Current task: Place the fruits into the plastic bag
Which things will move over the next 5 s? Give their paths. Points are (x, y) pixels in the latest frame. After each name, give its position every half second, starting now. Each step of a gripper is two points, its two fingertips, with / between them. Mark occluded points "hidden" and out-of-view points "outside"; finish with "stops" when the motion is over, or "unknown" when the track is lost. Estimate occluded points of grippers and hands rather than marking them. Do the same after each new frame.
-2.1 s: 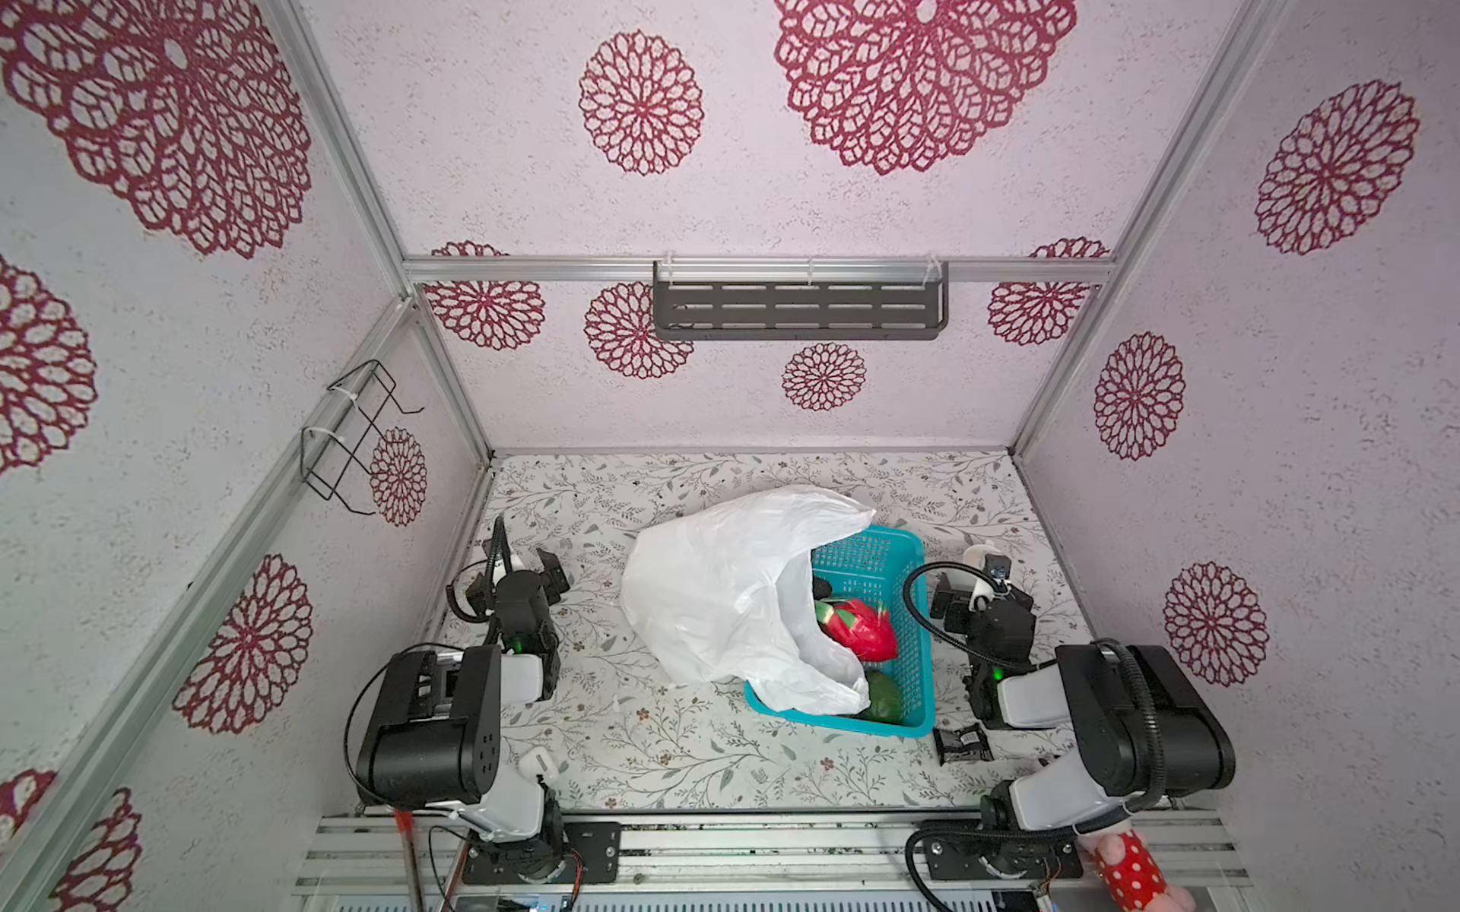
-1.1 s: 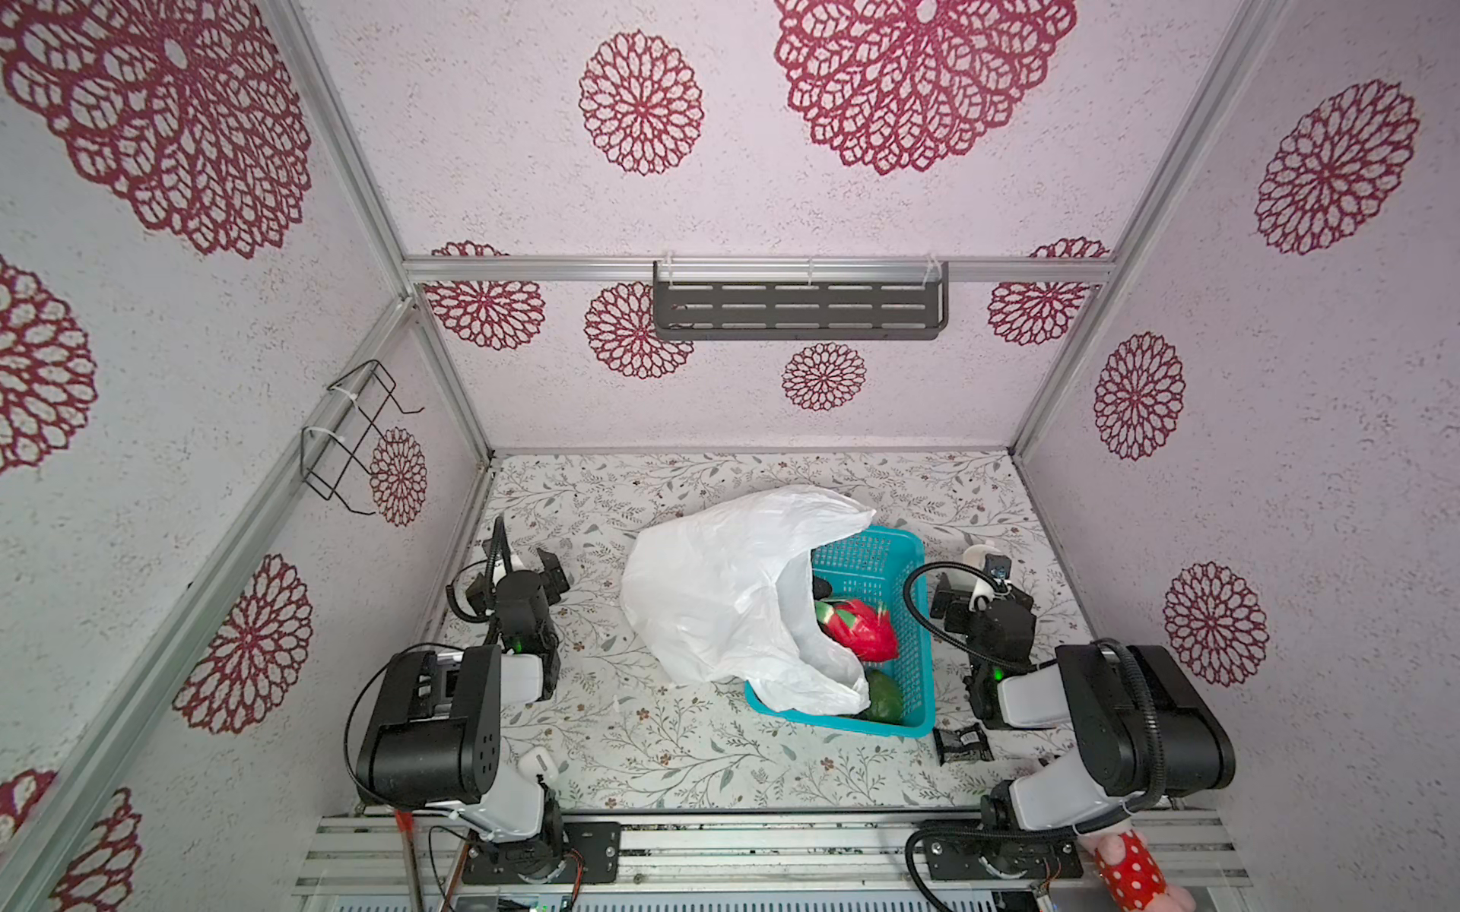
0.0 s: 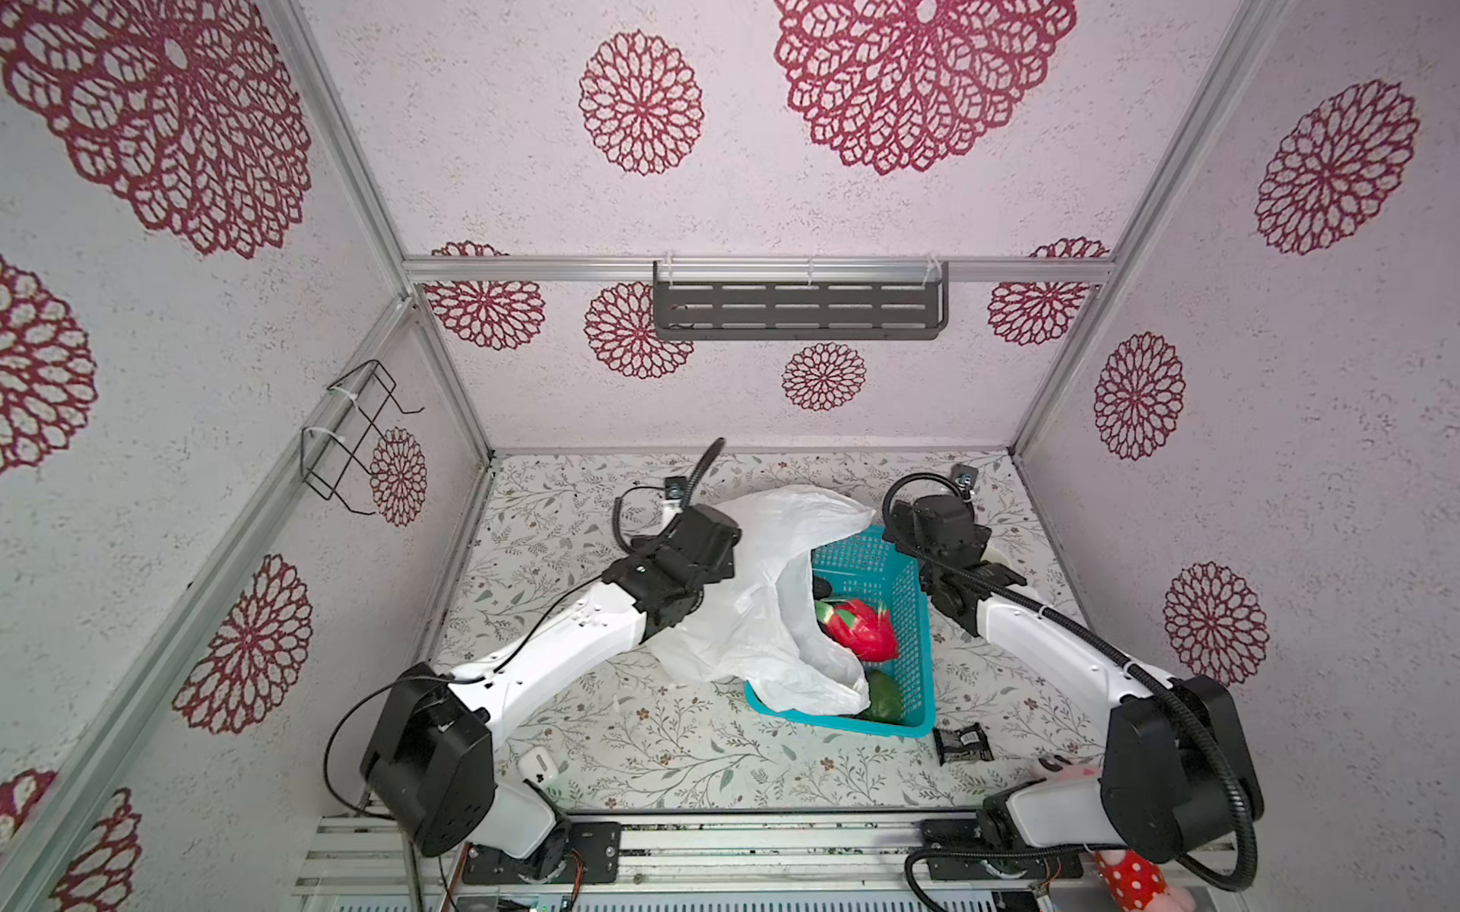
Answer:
white plastic bag: (735, 595) (735, 595) (737, 595) (739, 595) (745, 593) (759, 589) (752, 578) (729, 583) (723, 574) (728, 555) (730, 545)
teal plastic basket: (844, 629) (844, 629) (844, 629) (844, 629) (845, 632) (848, 637) (827, 629) (822, 617) (824, 597) (824, 575) (828, 565)
red dragon fruit: (858, 629) (858, 629) (858, 629) (858, 629) (859, 632) (862, 637) (843, 626) (836, 611) (835, 593) (835, 572) (837, 568)
bumpy light green fruit: hidden hidden hidden hidden hidden (821, 702) (801, 685) (810, 678) (818, 657) (820, 631) (821, 622)
dark green avocado: (883, 695) (883, 695) (883, 695) (883, 695) (878, 700) (867, 711) (843, 695) (853, 679) (861, 655) (862, 629) (862, 618)
blackish oval fruit: (817, 588) (817, 588) (817, 588) (817, 588) (820, 588) (827, 586) (814, 573) (807, 567) (805, 556) (805, 537) (805, 529)
robot's left gripper: (651, 543)/(712, 538) (728, 568)/(788, 579) (749, 601)/(790, 611) (760, 598)/(786, 604) (755, 601)/(790, 613) (767, 598)/(773, 600) (758, 573)/(765, 574) (731, 597)/(738, 597) (739, 578)/(746, 577) (740, 556)/(750, 553) (744, 555)/(749, 554)
robot's right gripper: (906, 508)/(963, 526) (904, 511)/(963, 527) (907, 512)/(966, 530) (896, 516)/(953, 532) (890, 529)/(946, 544) (886, 529)/(942, 542) (815, 547)/(859, 543) (832, 557)/(884, 561) (882, 572)/(892, 574) (873, 521)/(903, 527) (788, 528)/(814, 529)

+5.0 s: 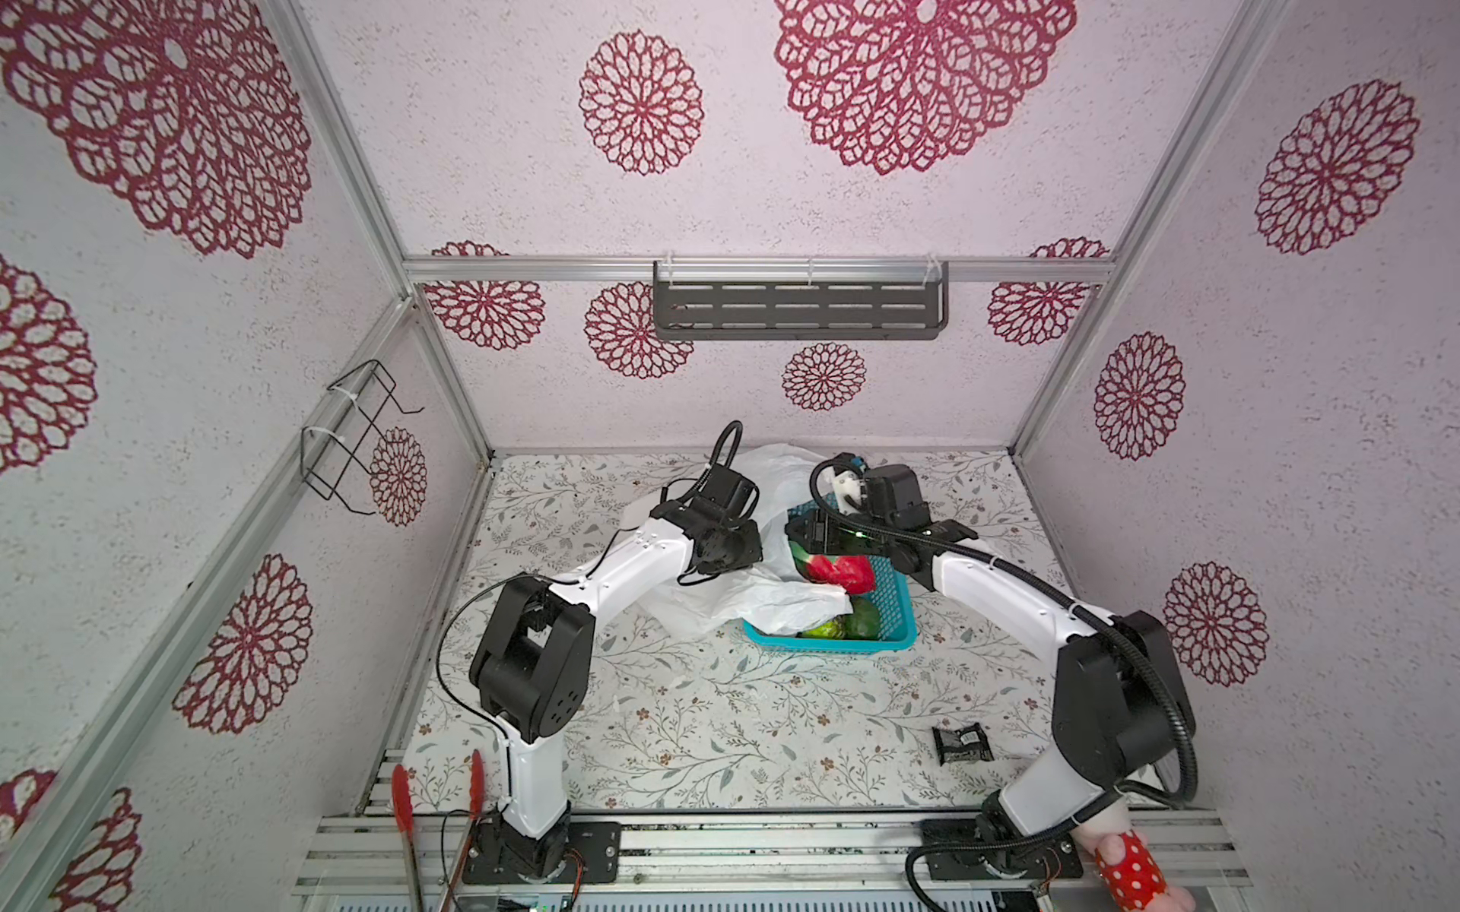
bumpy light green fruit: (821, 622) (817, 622) hidden (814, 625) (814, 625) (814, 625) (814, 625) (814, 625) (814, 625) (815, 622) (797, 593)
robot's left gripper: (744, 555)/(749, 554) (745, 550)/(751, 549) (721, 546)/(757, 537) (733, 561)/(755, 557) (740, 552)/(743, 551) (674, 542)/(675, 542) (651, 539)/(652, 538) (649, 527)/(650, 527) stops
robot's right gripper: (788, 528)/(813, 529) (775, 536)/(776, 536) (772, 536)/(773, 536) (770, 525)/(771, 525) (781, 532)/(782, 532) (799, 538)/(800, 538) (787, 539)/(811, 540) (832, 527)/(867, 532) (798, 620)/(835, 618) (794, 622)/(827, 619) (795, 572)/(827, 568)

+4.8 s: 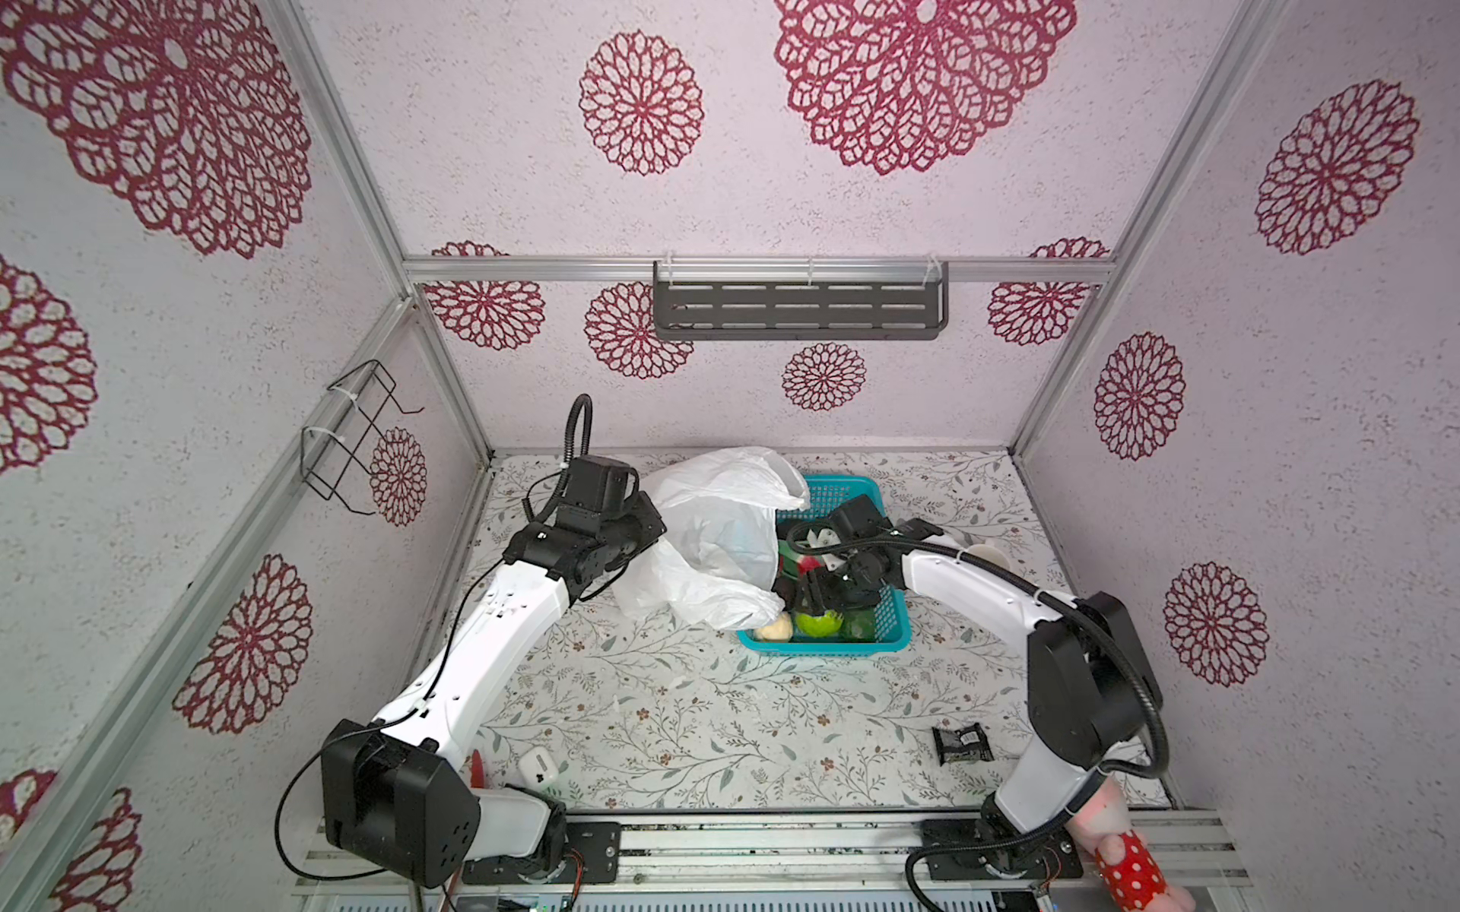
bumpy light green fruit: (817, 618) (758, 543) hidden hidden hidden hidden hidden hidden hidden hidden hidden
pale beige fruit: (773, 625) (773, 625) (773, 625) (773, 625) (773, 625) (773, 625) (773, 625) (778, 625) (794, 608) (768, 543) (711, 551)
robot's left gripper: (653, 523)/(654, 522) (663, 527)/(664, 526) (686, 530)/(687, 529) (680, 540)/(680, 539) stops
robot's right gripper: (799, 607)/(831, 603) (750, 533)/(778, 527) (686, 560)/(711, 555) (702, 546)/(737, 538) (790, 547)/(826, 545) (791, 609)/(826, 606) (758, 623)/(792, 616) (761, 632)/(793, 626) (782, 629)/(802, 625) (767, 546)/(787, 541) (693, 578)/(711, 571)

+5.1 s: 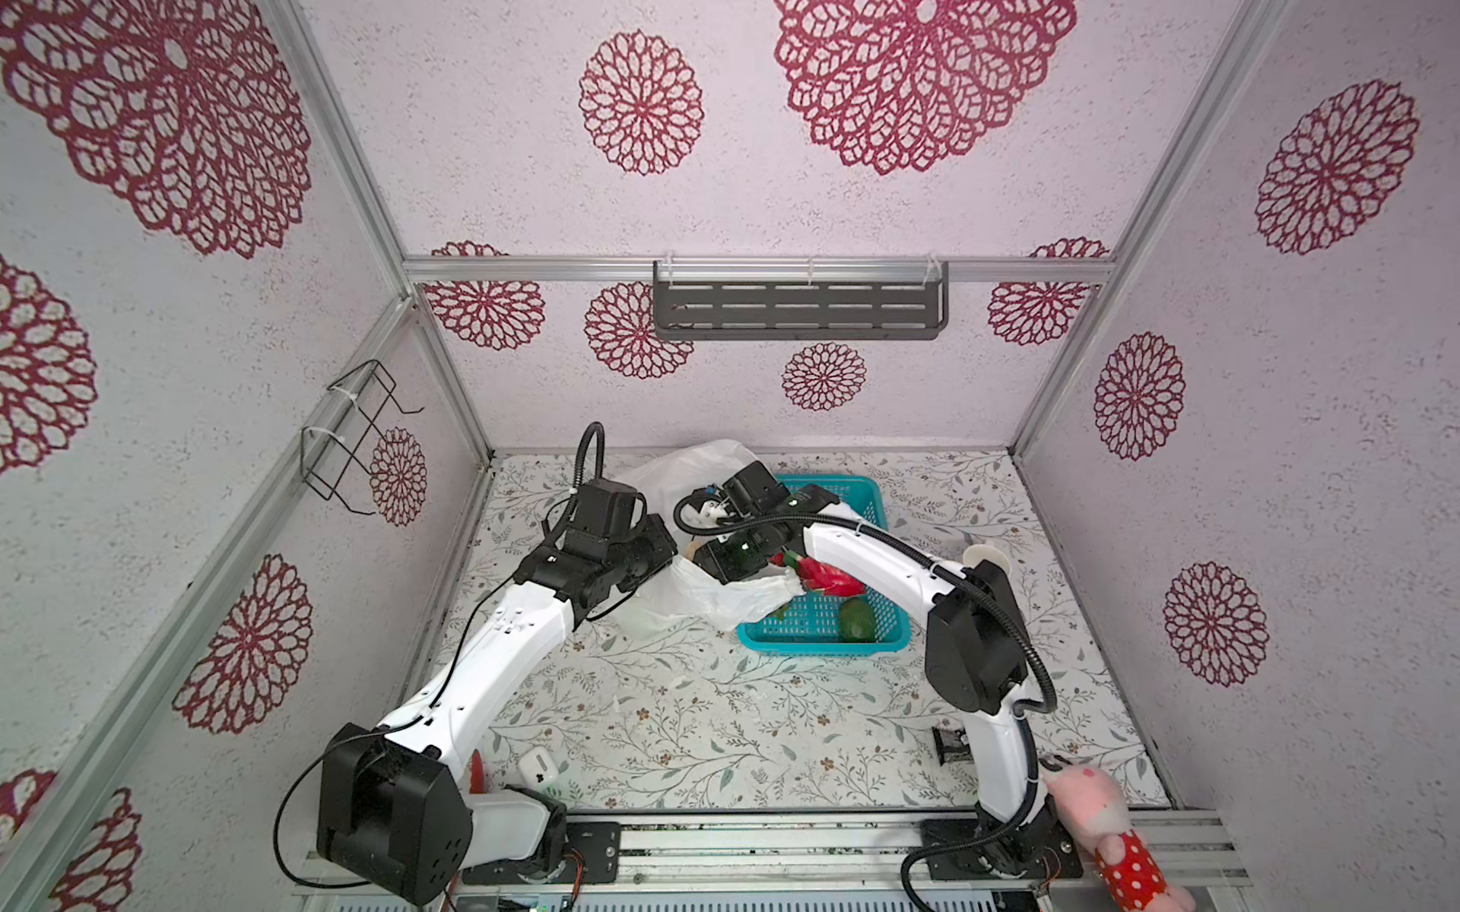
dark green avocado: (855, 620) (855, 620) (855, 620) (855, 620) (851, 619) (810, 564) (722, 569) (704, 579) (709, 594) stops
robot's right gripper: (690, 583)/(709, 575) (709, 578)/(742, 564) (817, 534)/(859, 533) (830, 607)/(873, 605) (832, 614)/(857, 612) (798, 544)/(819, 542) (693, 567)/(708, 558) (676, 575)/(691, 566) (676, 578)/(707, 566) (763, 514)/(796, 507) (805, 558)/(829, 562)

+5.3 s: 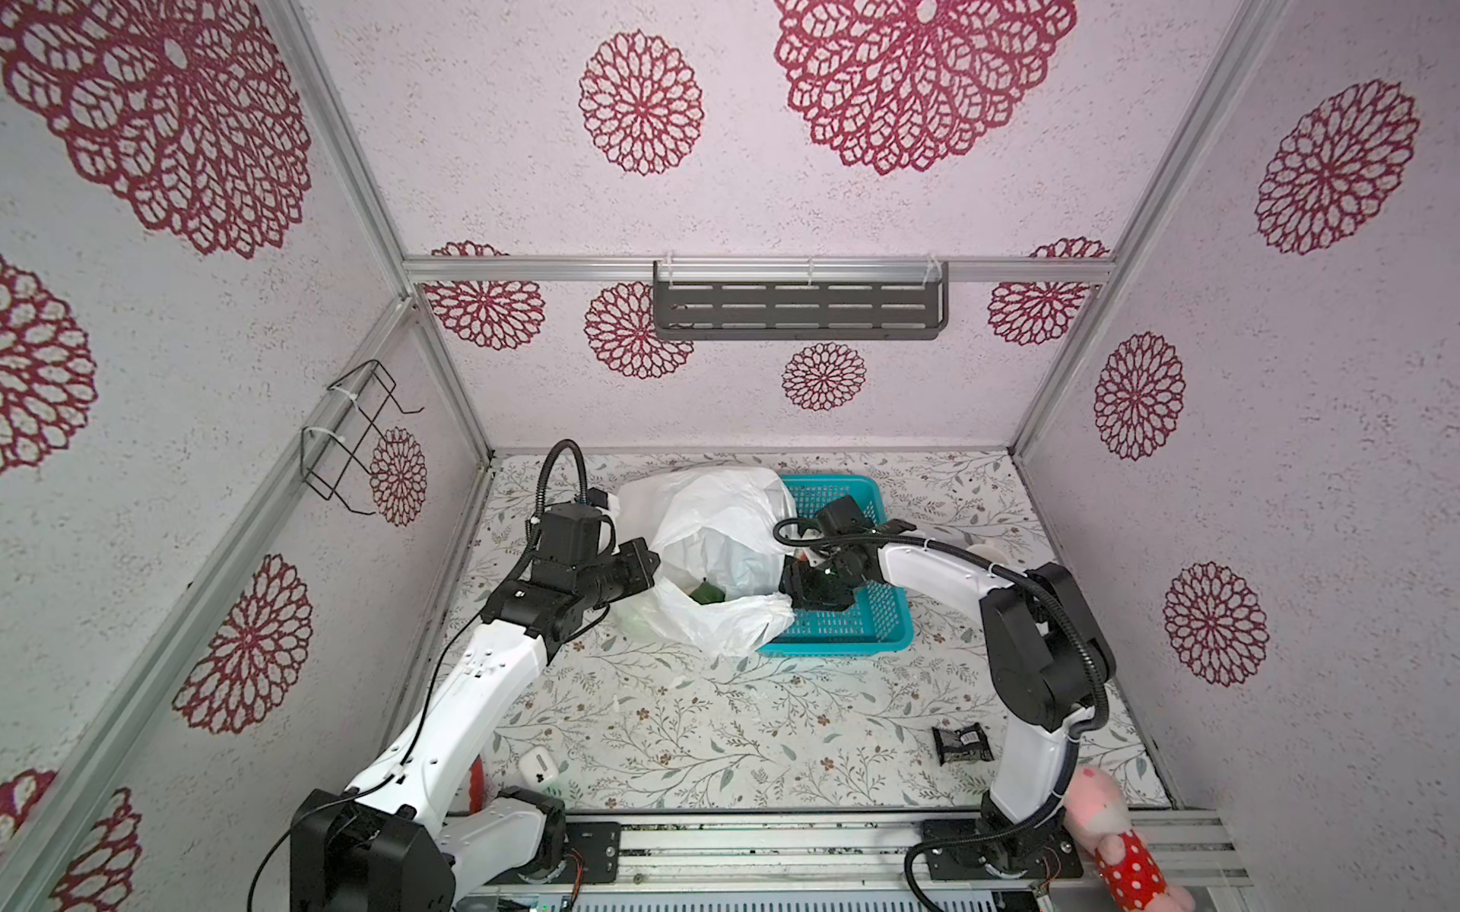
red dragon fruit: (828, 565) (829, 563) (830, 561) (830, 561) (830, 560) (829, 558) (825, 563) (821, 601) stops
small olive green fruit: hidden hidden (784, 592) (766, 554) (700, 575) hidden hidden hidden hidden hidden hidden
robot's left gripper: (657, 560)/(658, 560) (659, 560)/(660, 560) (666, 560)/(667, 560) (669, 558)/(670, 557) (653, 556)/(654, 555) (630, 568)/(631, 568) (624, 572)/(625, 571) (642, 578)/(643, 577) (647, 571)/(648, 571) stops
robot's right gripper: (776, 602)/(804, 605) (752, 590)/(783, 592) (779, 588)/(805, 590) (755, 524)/(779, 520) (683, 587)/(710, 575) (745, 497)/(781, 491) (810, 527)/(848, 531) (787, 575)/(833, 584) (790, 596)/(841, 595) (790, 600)/(835, 598) (805, 572)/(848, 574)

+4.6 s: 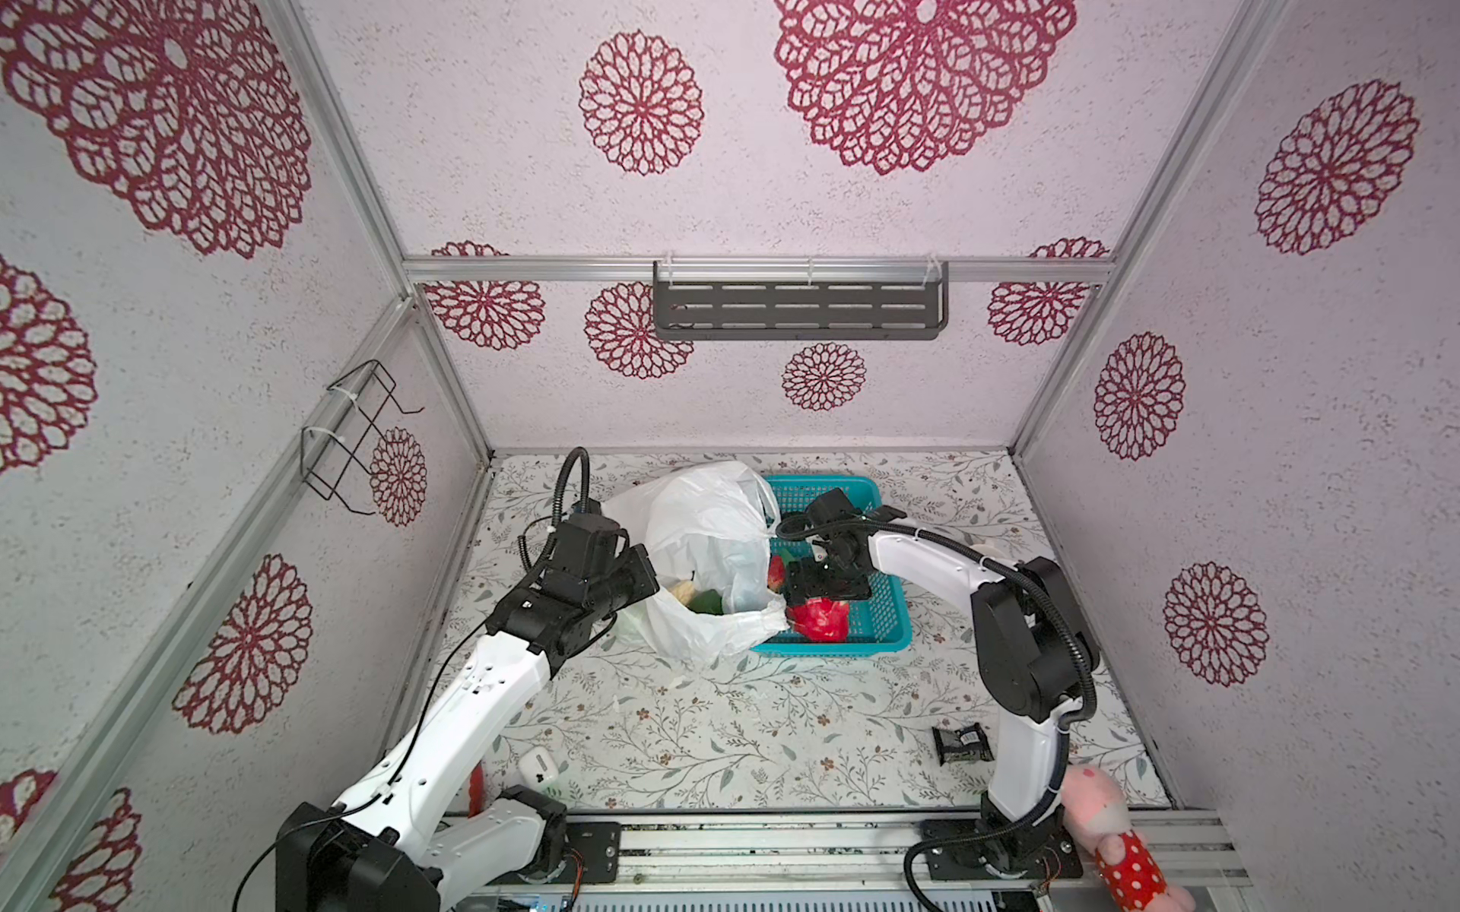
red dragon fruit: (819, 613) (821, 607) (828, 604) (826, 605) (824, 606) (805, 556) (741, 560) (715, 596) (721, 604) (712, 594) (697, 588)
robot's left gripper: (650, 567)/(651, 566) (652, 567)/(653, 567) (655, 562)/(657, 562) (659, 565)/(660, 564) (660, 561)/(661, 560) (665, 560)/(666, 560) (669, 561)/(671, 560) (670, 559)/(671, 558) (670, 556)/(671, 556) (679, 554)/(680, 553) (683, 563)/(684, 563)
robot's right gripper: (790, 600)/(835, 598) (807, 553)/(843, 555) (767, 544)/(796, 538) (805, 604)/(857, 600) (797, 605)/(842, 602) (801, 561)/(844, 559) (715, 606)/(744, 584) (707, 627)/(733, 601) (729, 655)/(754, 625) (694, 602)/(725, 577) (668, 577)/(702, 561)

